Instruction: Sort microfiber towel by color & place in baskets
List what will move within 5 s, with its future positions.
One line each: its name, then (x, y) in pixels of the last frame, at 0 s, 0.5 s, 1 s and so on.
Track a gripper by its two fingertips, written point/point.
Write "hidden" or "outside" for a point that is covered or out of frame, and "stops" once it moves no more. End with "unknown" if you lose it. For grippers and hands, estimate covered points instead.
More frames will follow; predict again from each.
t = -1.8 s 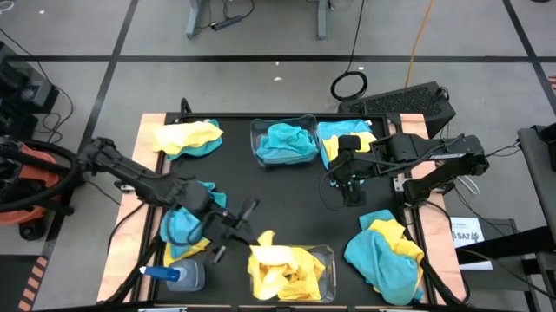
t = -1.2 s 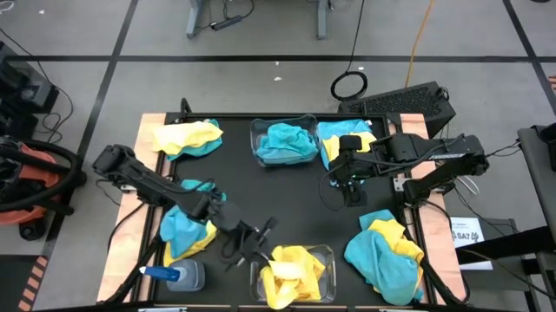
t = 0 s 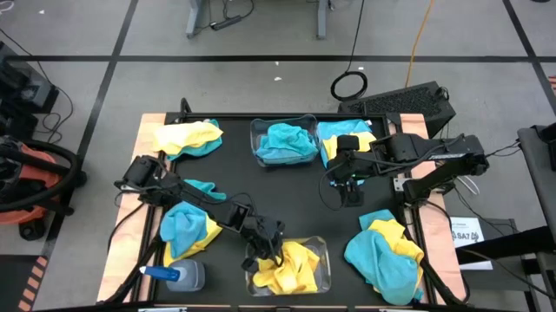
yellow microfiber towel: (185, 136) (185, 136) (185, 136) (185, 136) (185, 136) (185, 136) (185, 136) (185, 136) (185, 139) (207, 135) (230, 147)
robot's left gripper: (279, 261)/(278, 262) (279, 256)/(272, 266) (270, 233)/(263, 246) (237, 160)/(238, 173) (200, 131)/(208, 140) (187, 131)/(196, 138) (186, 134)/(195, 140) (187, 135)/(192, 139) (191, 142)/(191, 142) (201, 123)/(201, 124) (214, 121)/(214, 121)
robot's right gripper: (331, 185)/(330, 165) (331, 185)/(330, 165) (330, 185)/(328, 166) (330, 191)/(327, 172) (329, 192)/(326, 174) stops

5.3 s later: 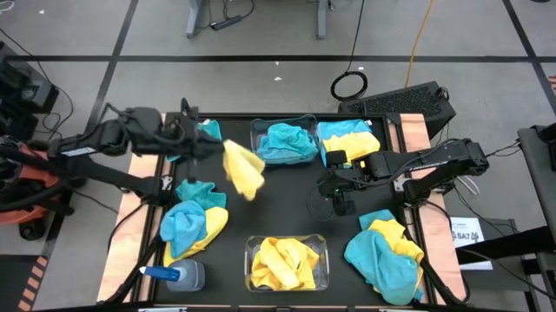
yellow microfiber towel: (243, 168) (273, 231) (282, 257) (286, 270) (295, 274) (298, 266) (297, 263) (294, 260) (289, 257) stops
robot's left gripper: (233, 146)/(233, 146) (263, 213)/(263, 213) (273, 260)/(273, 260) (291, 262)/(291, 262) (297, 266)/(297, 266) (298, 259)/(298, 259) (299, 255)/(299, 257) (304, 248)/(298, 259) (280, 229)/(274, 241) (227, 216)/(224, 229) (200, 220)/(199, 232)

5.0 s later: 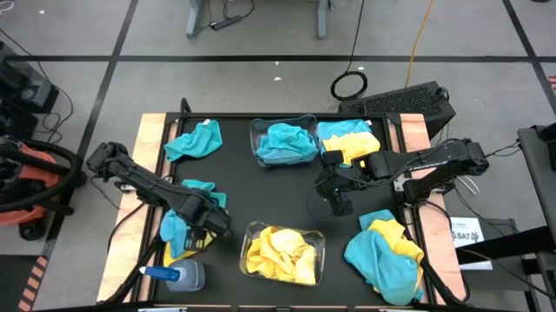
light blue microfiber towel: (183, 227) (182, 227) (180, 227) (197, 211) (218, 191) (248, 152) (274, 118) (292, 126) (287, 138) (282, 143) (280, 143)
robot's left gripper: (200, 220)/(199, 232) (190, 218)/(189, 235) (180, 220)/(179, 230) (187, 220)/(187, 220) (214, 180)/(214, 180) (244, 136)/(244, 136) (267, 103)/(267, 104) (289, 105)/(289, 106) (282, 137)/(282, 137) (277, 149)/(277, 149) (276, 144)/(276, 153)
robot's right gripper: (323, 194)/(320, 177) (323, 194)/(320, 177) (322, 194)/(319, 177) (323, 194)/(320, 177) (327, 194)/(324, 177) (327, 195)/(325, 177) (333, 206)/(331, 189) (334, 220)/(331, 203) stops

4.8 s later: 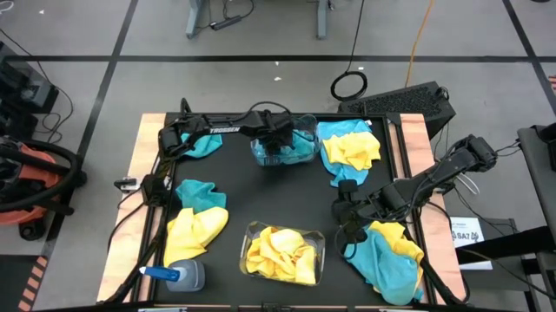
yellow microfiber towel: (352, 149) (352, 149) (352, 149) (352, 149) (352, 149) (351, 149) (351, 150) (349, 148) (345, 145) (338, 150) (323, 185)
robot's left gripper: (276, 146)/(276, 151) (278, 138)/(278, 150) (256, 134)/(257, 149) (253, 163)/(251, 179) (263, 196)/(259, 212) (269, 222)/(263, 238) (272, 232)/(266, 247) (272, 231)/(266, 247) (269, 225)/(265, 240) (260, 191)/(260, 207) (255, 176)/(256, 192)
robot's right gripper: (335, 222)/(332, 205) (334, 220)/(332, 203) (331, 216)/(329, 199) (328, 191)/(329, 174) (341, 167)/(343, 151) (348, 160)/(352, 146) (349, 156)/(354, 144) (351, 151)/(352, 150) (350, 142)/(350, 142) (343, 135)/(343, 135) (334, 161)/(334, 161)

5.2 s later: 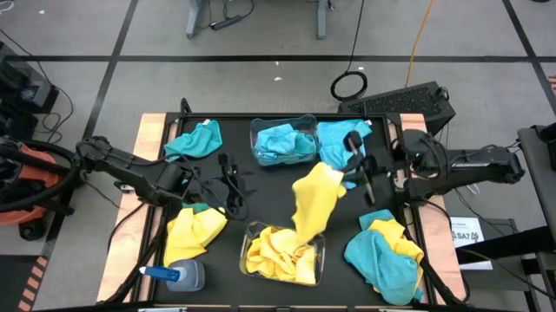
yellow microfiber towel: (289, 255) (289, 255) (289, 255) (289, 255) (289, 255) (288, 254) (286, 253) (284, 252) (282, 250) (281, 247) (281, 243)
yellow microfiber towel: (316, 199) (314, 221) (308, 245) (298, 257) (296, 259) (294, 259) (293, 258) (291, 257) (290, 255) (290, 252) (291, 248)
robot's left gripper: (255, 173)/(256, 189) (255, 170)/(257, 186) (255, 170)/(257, 186) (254, 172)/(256, 188) (254, 172)/(256, 188) (255, 172)/(256, 188) (266, 201)/(262, 217) (284, 237)/(276, 252) (288, 260)/(280, 270) (282, 259)/(281, 261) (281, 257)/(279, 259)
robot's right gripper: (331, 178)/(331, 178) (332, 213)/(332, 213) (319, 242)/(319, 242) (300, 251)/(300, 251) (295, 256)/(295, 256) (293, 255)/(293, 255) (293, 254)/(291, 252) (294, 257)/(289, 250) (291, 253)/(287, 246) (292, 250)/(288, 243) (301, 246)/(297, 238)

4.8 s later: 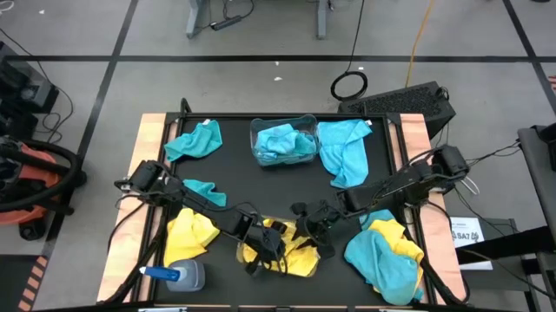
teal microfiber towel: (195, 141) (195, 141) (195, 141) (195, 141) (195, 141) (195, 141) (195, 141) (195, 141) (195, 143) (208, 144) (231, 127)
robot's left gripper: (281, 258)/(280, 260) (281, 253)/(277, 261) (273, 241)/(265, 256) (244, 178)/(244, 194) (221, 145)/(226, 158) (203, 138)/(213, 146) (194, 134)/(205, 140) (198, 143)/(209, 148) (204, 148)/(210, 151) (216, 146)/(216, 146) (223, 127)/(223, 127)
robot's right gripper: (296, 248)/(292, 241) (308, 243)/(303, 234) (312, 240)/(306, 232) (313, 240)/(307, 232) (313, 238)/(308, 230) (313, 245)/(308, 237) (313, 245)/(308, 237) (316, 253)/(310, 245) (318, 256)/(312, 248) (313, 249)/(308, 241) (300, 223)/(298, 214)

